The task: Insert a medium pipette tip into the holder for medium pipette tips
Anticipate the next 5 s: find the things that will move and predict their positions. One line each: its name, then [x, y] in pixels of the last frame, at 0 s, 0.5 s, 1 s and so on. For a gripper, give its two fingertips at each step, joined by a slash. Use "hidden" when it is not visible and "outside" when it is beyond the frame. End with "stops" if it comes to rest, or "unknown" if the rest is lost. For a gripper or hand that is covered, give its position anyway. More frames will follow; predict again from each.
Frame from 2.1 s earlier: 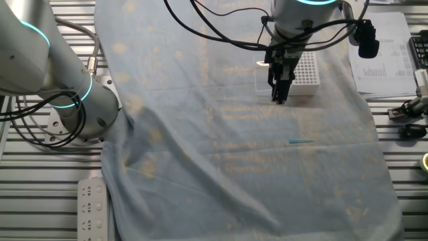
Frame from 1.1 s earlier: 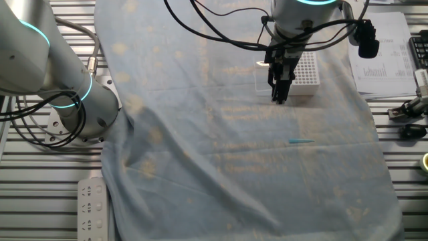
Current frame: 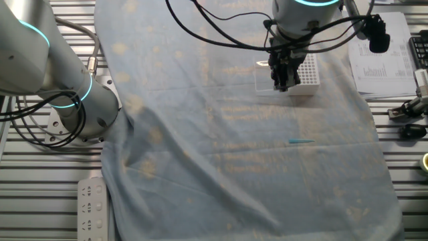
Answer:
gripper: [275, 74]/[278, 89] [276, 84]/[276, 84] [277, 86]/[277, 86] [276, 86]/[276, 86] [276, 86]/[276, 86] [277, 87]/[277, 87] [280, 98]/[280, 98] [282, 102]/[282, 102] [285, 103]/[285, 103] [289, 108]/[289, 108] [296, 111]/[296, 111]

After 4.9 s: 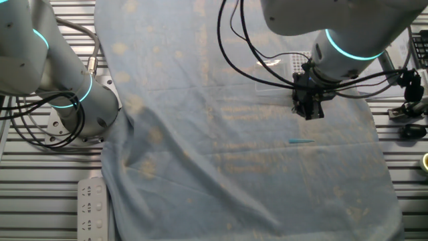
gripper: [296, 111]/[296, 111] [295, 110]/[295, 110] [296, 110]/[296, 110] [303, 124]/[303, 124] [302, 125]/[304, 131] [301, 129]/[303, 135] [298, 133]/[300, 139] [294, 135]/[296, 141] stops

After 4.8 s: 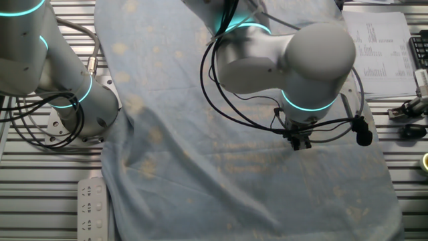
gripper: [293, 136]/[294, 142] [291, 136]/[293, 143] [290, 136]/[292, 143] [290, 137]/[292, 143] [290, 136]/[292, 143] [290, 137]/[292, 143] [290, 137]/[292, 143] [290, 137]/[292, 143] [290, 137]/[292, 143] [293, 136]/[294, 139] [299, 120]/[300, 122]

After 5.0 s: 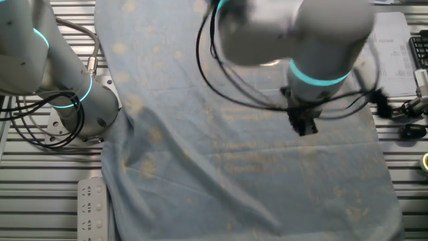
blue pipette tip: hidden hidden hidden hidden [301, 100] [300, 100] [300, 93] [300, 87] [293, 81] [294, 79] [299, 74]
gripper: [296, 125]/[296, 127] [302, 114]/[303, 116] [301, 103]/[302, 105] [299, 101]/[301, 103] [300, 102]/[302, 103] [300, 102]/[302, 103] [300, 100]/[302, 101] [298, 87]/[300, 87] [292, 81]/[294, 81] [293, 80]/[295, 80] [305, 73]/[307, 72]

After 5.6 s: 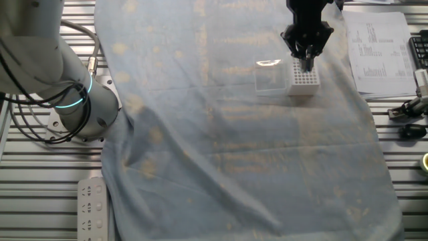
blue pipette tip: [306, 69] [307, 71] [307, 71] [308, 68] [308, 69] [308, 69] [306, 69] [305, 69] [301, 69] [300, 68] [296, 68]

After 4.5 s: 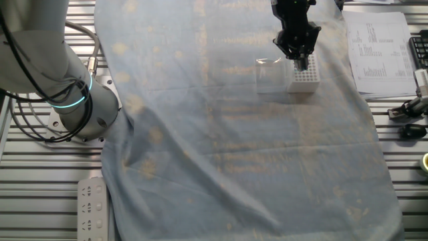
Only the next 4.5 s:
gripper: [302, 69]/[304, 68] [299, 70]/[307, 67] [299, 71]/[311, 67] [306, 74]/[313, 72] [307, 76]/[311, 76] [308, 80]/[308, 80] [303, 90]/[303, 90] [299, 98]/[299, 98] [298, 102]/[298, 102] [288, 107]/[288, 107]

